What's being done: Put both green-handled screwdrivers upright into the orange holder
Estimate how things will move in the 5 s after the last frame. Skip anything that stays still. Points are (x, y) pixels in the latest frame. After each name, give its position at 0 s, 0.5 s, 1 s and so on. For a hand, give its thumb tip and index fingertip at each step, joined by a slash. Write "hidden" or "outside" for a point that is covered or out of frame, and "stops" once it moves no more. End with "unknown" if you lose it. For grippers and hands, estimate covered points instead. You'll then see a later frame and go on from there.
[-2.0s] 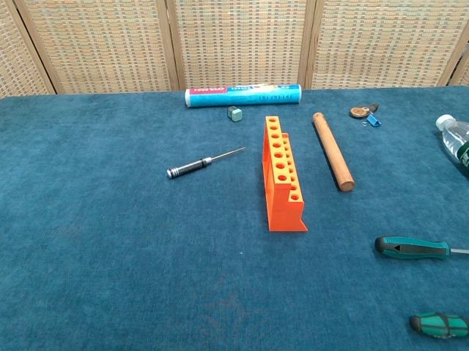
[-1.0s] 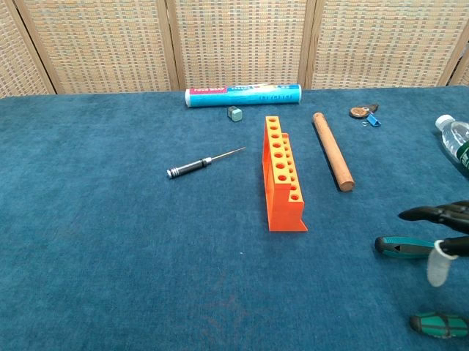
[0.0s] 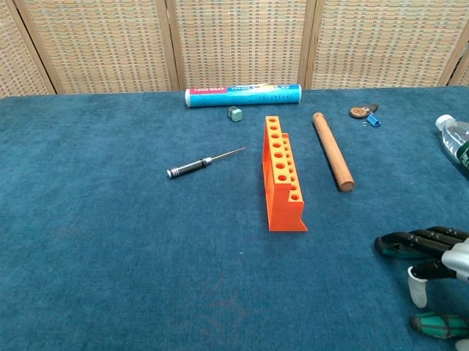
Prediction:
green and black screwdriver with contoured handle: (446, 325) (443, 320) (429, 281) (397, 153) (335, 63) (292, 61) (278, 77) (270, 80) (273, 85) (273, 80) (277, 78)
five-fingered robot hand: (457, 346)/(421, 305) (445, 337)/(418, 304) (429, 296)/(409, 266) (399, 159)/(384, 128) (335, 54)/(328, 26) (290, 49)/(289, 21) (275, 68)/(274, 40) (266, 72)/(265, 44) (268, 77)/(267, 51) (270, 73)/(271, 46) (273, 71)/(274, 44)

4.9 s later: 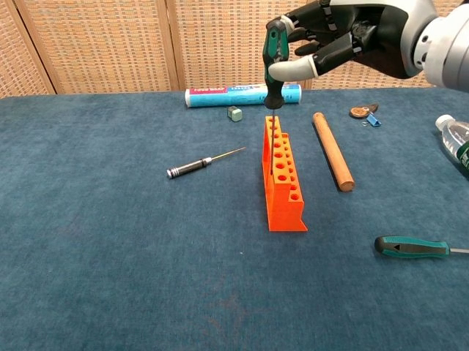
green and black screwdriver with contoured handle: (275, 79) (284, 76) (290, 76) (293, 76) (295, 84) (299, 100) (303, 125) (297, 146) (290, 159) (288, 159) (283, 161)
five-fingered robot hand: (271, 71)/(272, 44) (281, 70)/(282, 42) (289, 69)/(288, 43) (292, 69)/(289, 48) (294, 78)/(289, 56) (299, 95)/(294, 74) (304, 120)/(299, 102) (298, 140)/(292, 121) (291, 154)/(285, 134) (289, 155)/(283, 134) (291, 152)/(278, 122)

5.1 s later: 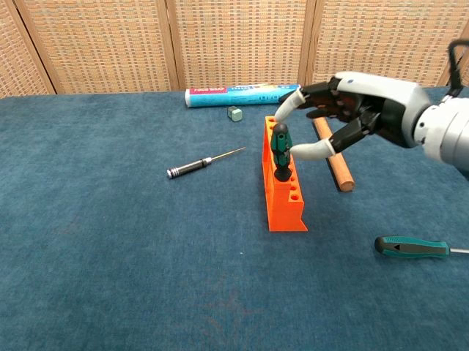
teal and black screwdriver with ribbed handle: (424, 249) (424, 249) (424, 249) (424, 249) (422, 248) (410, 221) (382, 102) (338, 41) (299, 40) (277, 44) (257, 56)
five-fingered robot hand: (292, 151)/(277, 119) (370, 142)/(349, 102) (399, 246)/(372, 203) (414, 257)/(394, 223) (408, 261)/(394, 233) (394, 230)/(388, 206) (370, 99)/(373, 72) (328, 26)/(335, 3) (290, 17)/(298, 0) (270, 22)/(277, 3) (248, 38)/(257, 19)

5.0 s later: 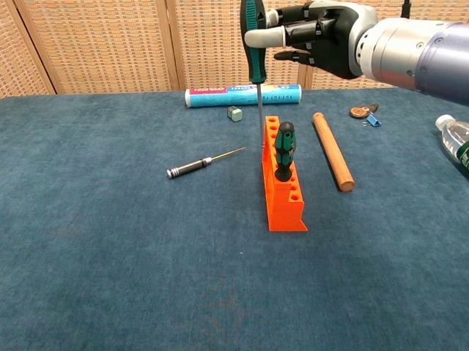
teal and black screwdriver with ribbed handle: (256, 57) (262, 51) (274, 57) (276, 64) (271, 58) (273, 66) (275, 88) (277, 112) (276, 121) (273, 129) (277, 127)
five-fingered robot hand: (247, 39)/(256, 20) (253, 34)/(262, 14) (266, 40)/(274, 21) (267, 48)/(275, 29) (262, 41)/(271, 22) (264, 51)/(273, 30) (269, 75)/(277, 53) (273, 99)/(279, 76) (272, 108)/(277, 84) (269, 115)/(271, 91) (273, 117)/(266, 86)

